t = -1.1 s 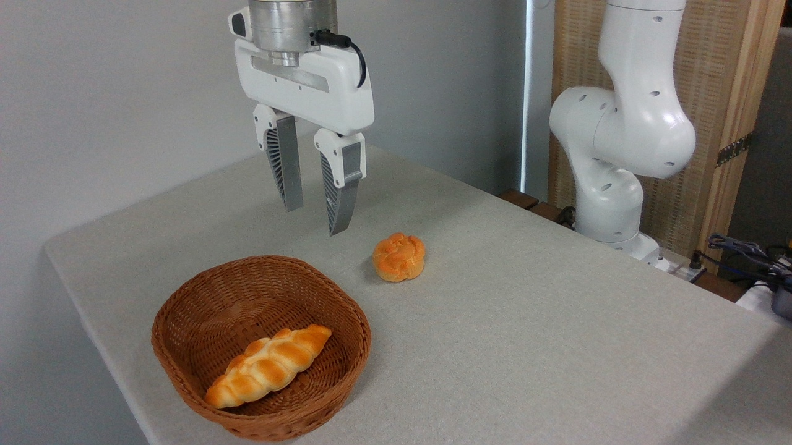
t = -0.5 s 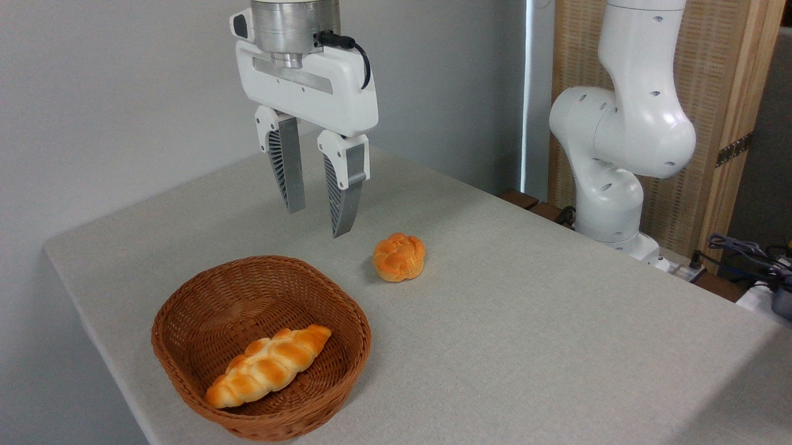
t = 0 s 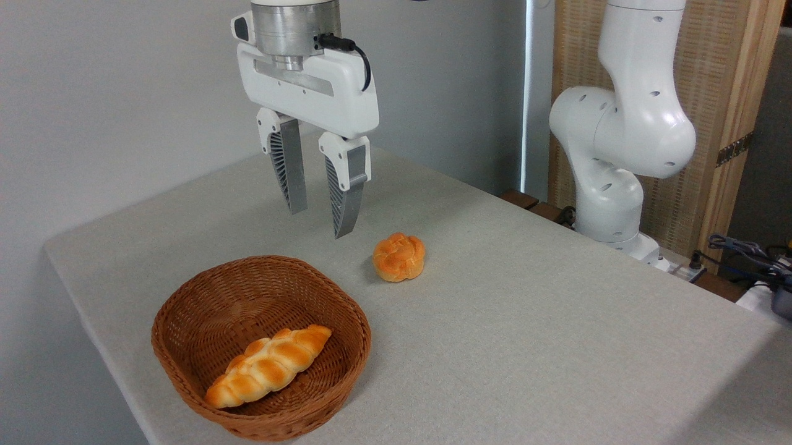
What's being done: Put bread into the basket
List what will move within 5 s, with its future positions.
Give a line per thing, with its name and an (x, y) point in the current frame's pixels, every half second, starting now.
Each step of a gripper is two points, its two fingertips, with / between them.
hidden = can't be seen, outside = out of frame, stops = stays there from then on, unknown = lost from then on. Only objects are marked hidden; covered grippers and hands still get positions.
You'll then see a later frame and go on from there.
round golden bread roll: (398, 257) (398, 257) (398, 257) (398, 257) (398, 257) (398, 256) (398, 254) (397, 251) (353, 224) (283, 251) (275, 273)
white gripper with gray fingers: (297, 213)/(342, 237) (303, 212)/(347, 236) (316, 211)/(361, 234) (343, 226)/(380, 245) (371, 240)/(398, 256) (388, 249)/(408, 263) (389, 252)/(404, 263) (391, 254)/(400, 262) (344, 225)/(356, 235) (273, 251)/(290, 265) (264, 271)/(283, 293)

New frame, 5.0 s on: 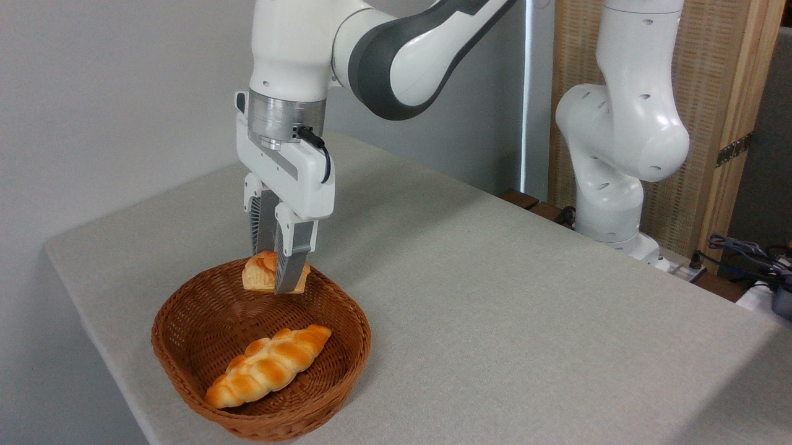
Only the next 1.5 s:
round golden bread roll: (275, 273) (277, 286) (280, 311) (280, 311)
white gripper with gray fingers: (264, 271)/(283, 293) (262, 262)/(288, 292) (277, 239)/(308, 270) (309, 213)/(345, 239)

